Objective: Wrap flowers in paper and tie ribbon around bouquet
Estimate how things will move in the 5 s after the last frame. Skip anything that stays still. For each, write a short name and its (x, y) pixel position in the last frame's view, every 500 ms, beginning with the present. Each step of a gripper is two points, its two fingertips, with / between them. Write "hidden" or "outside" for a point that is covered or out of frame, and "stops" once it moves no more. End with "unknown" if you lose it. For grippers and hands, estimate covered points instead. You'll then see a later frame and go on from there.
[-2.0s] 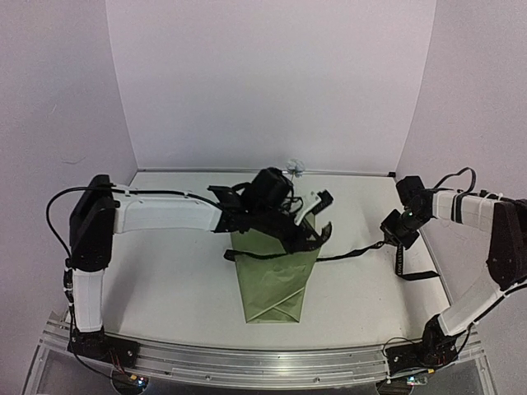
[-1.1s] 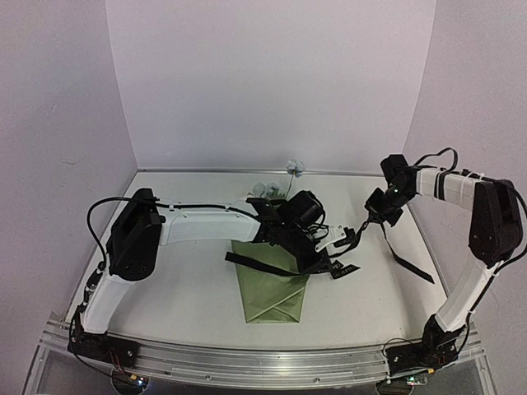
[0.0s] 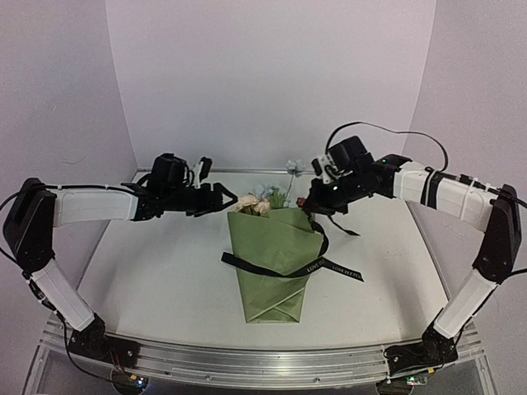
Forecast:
black printed ribbon: (301, 260) (295, 261) (295, 260) (294, 260) (293, 260) (292, 259) (289, 260) (290, 265) (290, 270) stops
left gripper: (237, 198)/(219, 209) (228, 226)/(212, 235) (229, 226)/(212, 235) (229, 226)/(214, 234) (230, 226)/(215, 234) (230, 226)/(216, 234) (227, 233)/(213, 239) (227, 237)/(214, 244) (228, 241)/(215, 248) stops
right gripper: (304, 208)/(308, 211) (296, 239)/(301, 244) (304, 222)/(324, 233) (310, 220)/(325, 233) (312, 218)/(318, 226) (312, 212)/(316, 216) (282, 206)/(285, 209) (257, 239)/(261, 243) (257, 280)/(261, 283) (266, 295)/(270, 297) (271, 289)/(275, 291)

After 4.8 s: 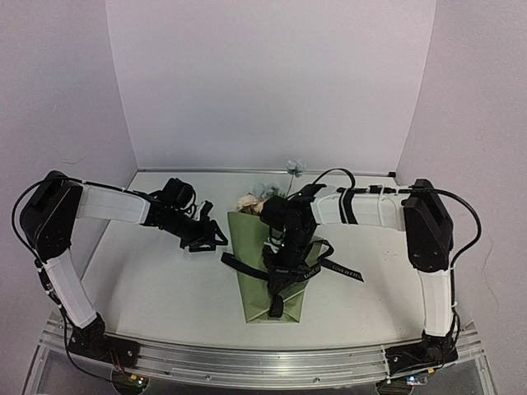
left gripper: (228, 243)/(216, 249) (228, 243)/(216, 249) (228, 241)/(217, 248) (228, 239)/(218, 246) (231, 239)/(221, 246) (231, 239)/(221, 245) (231, 239)/(221, 245) (231, 239)/(221, 245) (235, 234)/(225, 242) (242, 230)/(233, 237) (253, 229)/(243, 234)
right gripper: (271, 292)/(275, 294) (271, 285)/(275, 286) (270, 279)/(274, 282) (269, 275)/(273, 277) (269, 277)/(274, 279) (272, 260)/(287, 257) (272, 257)/(289, 254) (272, 259)/(282, 258) (273, 248)/(277, 249) (267, 231)/(271, 233) (256, 212)/(260, 215)

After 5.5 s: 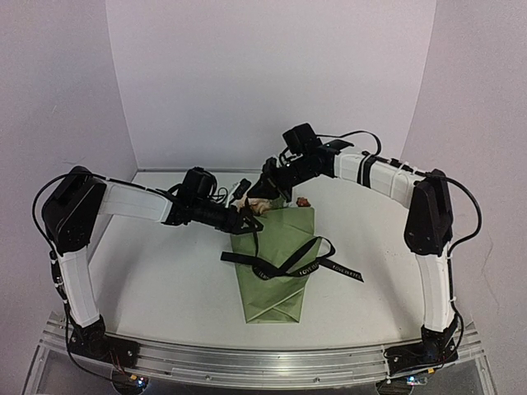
black printed ribbon: (287, 263) (284, 261) (282, 260) (281, 258) (280, 257) (280, 255) (278, 251) (273, 251) (266, 251) (261, 250) (261, 251)
left gripper: (263, 227)/(253, 231) (253, 216)/(245, 221) (242, 202)/(240, 205) (240, 197)/(238, 200) (239, 193)/(237, 197) (235, 194)/(233, 198) (216, 205)/(215, 209) (189, 216)/(187, 220) (168, 223)/(166, 227) (150, 236)/(149, 240) (150, 239)/(146, 250)
right gripper: (246, 194)/(249, 197) (268, 201)/(279, 208) (298, 234)/(319, 239) (289, 249)/(303, 260) (287, 257)/(300, 272) (294, 257)/(311, 271) (303, 250)/(318, 265) (317, 253)/(327, 264) (323, 252)/(333, 262) (333, 249)/(341, 254) (333, 251)/(340, 254)

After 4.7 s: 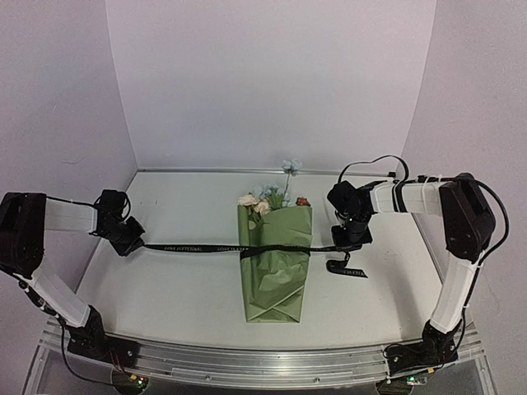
bouquet in green paper: (274, 252) (272, 252) (272, 253) (272, 253) (272, 253) (272, 253) (269, 250) (264, 245) (262, 245) (265, 247) (261, 238)
black printed ribbon: (259, 250) (261, 252) (262, 253) (263, 253) (265, 253) (265, 252) (275, 249) (279, 251) (280, 257) (281, 259) (285, 243)
left gripper: (144, 242)/(142, 246) (155, 238)/(148, 252) (183, 236)/(176, 255) (224, 235)/(219, 257) (232, 241)/(229, 255) (229, 247)/(227, 252) (205, 248)/(204, 251) (170, 248)/(170, 250) (153, 249)/(152, 251) (152, 250)/(151, 253) (149, 241)/(148, 244)
right gripper: (338, 248)/(344, 250) (330, 253)/(337, 256) (329, 254)/(335, 257) (331, 252)/(337, 255) (330, 251)/(336, 253) (331, 249)/(337, 251) (338, 248)/(343, 251) (356, 251)/(361, 254) (372, 256)/(377, 259) (384, 257)/(388, 260) (387, 238)/(392, 241)

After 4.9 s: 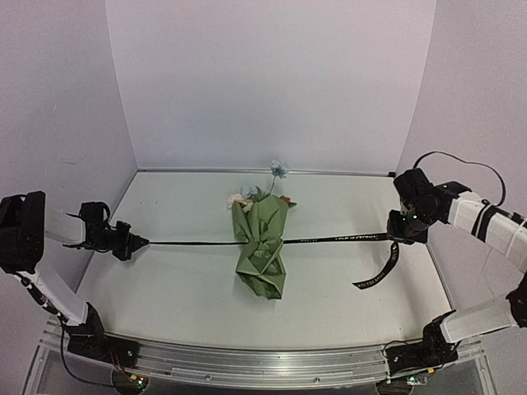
black printed ribbon: (285, 242) (284, 252) (284, 255) (285, 243) (282, 250) (273, 253) (273, 253) (273, 253) (273, 253) (273, 253) (281, 254)
left gripper: (149, 240)/(148, 244) (151, 246)/(150, 250) (150, 246)/(149, 250) (149, 239)/(148, 243) (159, 233)/(157, 236) (166, 209)/(164, 213) (166, 200)/(165, 204) (166, 189)/(165, 193) (166, 188)/(164, 193) (166, 190)/(164, 194) (184, 209)/(183, 213)
right gripper: (388, 236)/(392, 239) (385, 248)/(391, 250) (387, 253)/(392, 256) (383, 235)/(388, 240) (377, 247)/(391, 244) (321, 243)/(332, 250) (222, 230)/(240, 238) (191, 240)/(208, 251) (191, 236)/(207, 249) (195, 235)/(207, 247) (222, 242)/(229, 251)

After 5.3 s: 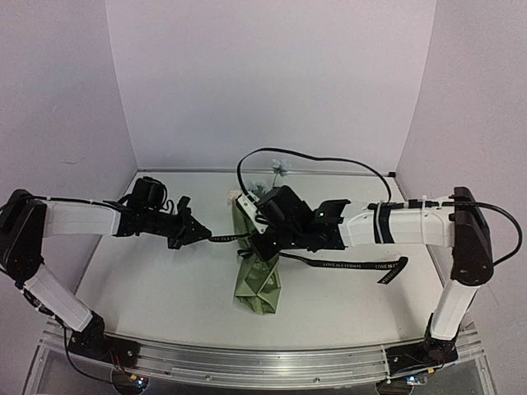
left gripper: (212, 234)/(210, 238) (231, 235)/(230, 239) (243, 237)/(242, 241) (237, 242)/(236, 245) (234, 243)/(231, 248) (235, 232)/(227, 239) (238, 218)/(229, 225) (241, 207)/(230, 215) (240, 209)/(229, 217) stops
right gripper: (254, 249)/(261, 259) (269, 249)/(277, 259) (286, 248)/(294, 258) (294, 249)/(303, 260) (291, 260)/(302, 272) (291, 260)/(305, 276) (329, 258)/(345, 272) (382, 262)/(397, 270) (392, 258)/(403, 266) (395, 253)/(400, 256) (388, 237)/(393, 240)

